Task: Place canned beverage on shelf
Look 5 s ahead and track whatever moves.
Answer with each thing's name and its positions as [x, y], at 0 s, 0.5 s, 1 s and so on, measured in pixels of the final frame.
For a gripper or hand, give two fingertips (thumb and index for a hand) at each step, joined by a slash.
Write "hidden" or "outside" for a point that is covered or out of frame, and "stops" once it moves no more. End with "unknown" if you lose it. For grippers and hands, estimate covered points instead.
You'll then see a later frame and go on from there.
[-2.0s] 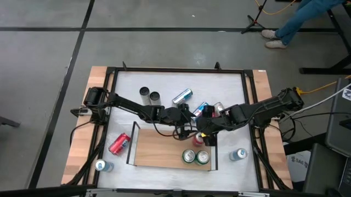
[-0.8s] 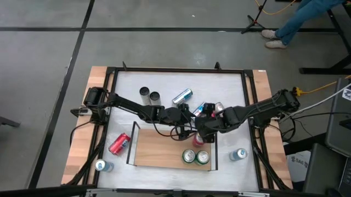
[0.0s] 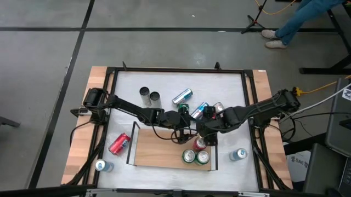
green soda can: [183, 114] [183, 114] [183, 114] [183, 114] [183, 114] [183, 114] [184, 114] [185, 114] [185, 114] [186, 112] [190, 106]
human hand: outside outside [40, 178]/[37, 173] [32, 104]/[33, 105] [18, 45]/[20, 50] outside outside outside outside outside outside
robot's left gripper: [197, 121]/[197, 135] [197, 113]/[199, 127] [196, 97]/[200, 110] [176, 95]/[185, 103] [171, 106]/[183, 110] [176, 110]/[187, 112] [178, 114]/[189, 115] [180, 116]/[191, 117] [180, 113]/[190, 114] [181, 113]/[189, 113] [187, 103]/[194, 105]
robot's right gripper: [203, 135]/[202, 120] [206, 131]/[206, 116] [214, 123]/[213, 107] [211, 105]/[213, 91] [206, 100]/[208, 86] [205, 102]/[206, 89] stops

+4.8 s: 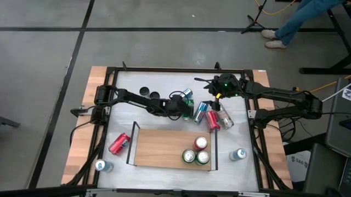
green soda can: [188, 109] [194, 100] [196, 95] [198, 93] [199, 93] [199, 93] [199, 94] [199, 94] [199, 92] [201, 90] [198, 94]
robot's left gripper: [185, 108]/[192, 109] [191, 96]/[199, 100] [195, 90]/[202, 97] [197, 88]/[203, 96] [197, 87]/[203, 95] [197, 87]/[203, 95] [197, 88]/[203, 96] [197, 88]/[204, 97] [195, 84]/[204, 95] [192, 82]/[201, 92] [186, 79]/[195, 90]
robot's right gripper: [203, 102]/[204, 89] [202, 97]/[203, 84] [205, 90]/[206, 79] [204, 93]/[203, 83] [204, 95]/[202, 84] [202, 95]/[201, 85] [201, 95]/[200, 86] [201, 94]/[201, 86] [201, 91]/[202, 83] [204, 85]/[207, 77] [196, 95]/[197, 86]

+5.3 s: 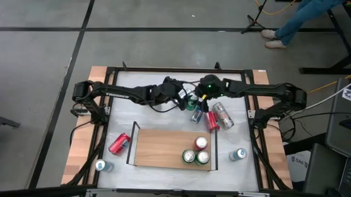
robot's left gripper: [184, 83]/[192, 95] [184, 92]/[191, 105] [184, 96]/[189, 108] [184, 96]/[189, 108] [184, 96]/[190, 108] [187, 91]/[193, 103] [188, 93]/[194, 104] [188, 95]/[194, 106] [189, 96]/[195, 107] [190, 98]/[196, 108] [191, 99]/[195, 107]
robot's right gripper: [192, 103]/[192, 94] [189, 108]/[189, 98] [189, 108]/[189, 99] [190, 109]/[190, 98] [190, 110]/[190, 97] [200, 107]/[200, 93] [211, 107]/[212, 93] [211, 110]/[211, 96] stops

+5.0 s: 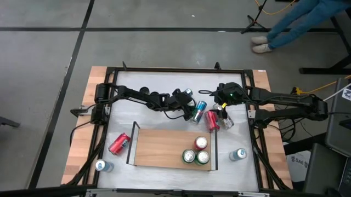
green soda can: [190, 107] [191, 105] [189, 106] [185, 119] [176, 135] [170, 148] [171, 152] [173, 154] stops
robot's left gripper: [191, 99]/[195, 107] [192, 96]/[196, 105] [189, 98]/[194, 108] [187, 111]/[192, 121] [177, 127]/[182, 138] [171, 142]/[175, 154] [174, 147]/[177, 159] stops

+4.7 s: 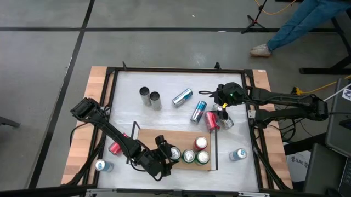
robot's left gripper: [176, 147]/[179, 160] [176, 147]/[179, 160] [176, 146]/[179, 160] [176, 147]/[179, 162] [177, 146]/[180, 162] [177, 146]/[181, 161] [178, 142]/[182, 158] [181, 131]/[186, 146] [185, 109]/[192, 121] [183, 90]/[191, 100] [179, 80]/[187, 89]
robot's right gripper: [209, 111]/[209, 98] [209, 111]/[209, 98] [209, 111]/[209, 98] [209, 111]/[209, 98] [209, 111]/[209, 98] [209, 111]/[209, 98] [209, 111]/[209, 98] [209, 111]/[209, 98] [209, 111]/[209, 98] [208, 111]/[209, 97] [202, 105]/[203, 91]

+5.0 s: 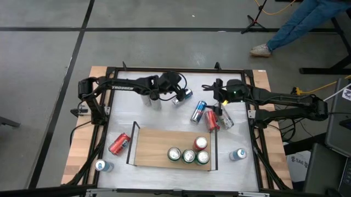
robot's left gripper: [179, 80]/[187, 89] [179, 78]/[187, 87] [177, 74]/[185, 84] [176, 71]/[184, 81] [177, 72]/[184, 83] stops
robot's right gripper: [202, 105]/[203, 91] [195, 94]/[196, 80] [192, 90]/[192, 77] [190, 97]/[188, 85] [187, 98]/[185, 86] [185, 103]/[183, 91] [186, 104]/[184, 91] [187, 105]/[185, 92] [187, 105]/[185, 93] [187, 105]/[186, 93] [188, 104]/[187, 96]

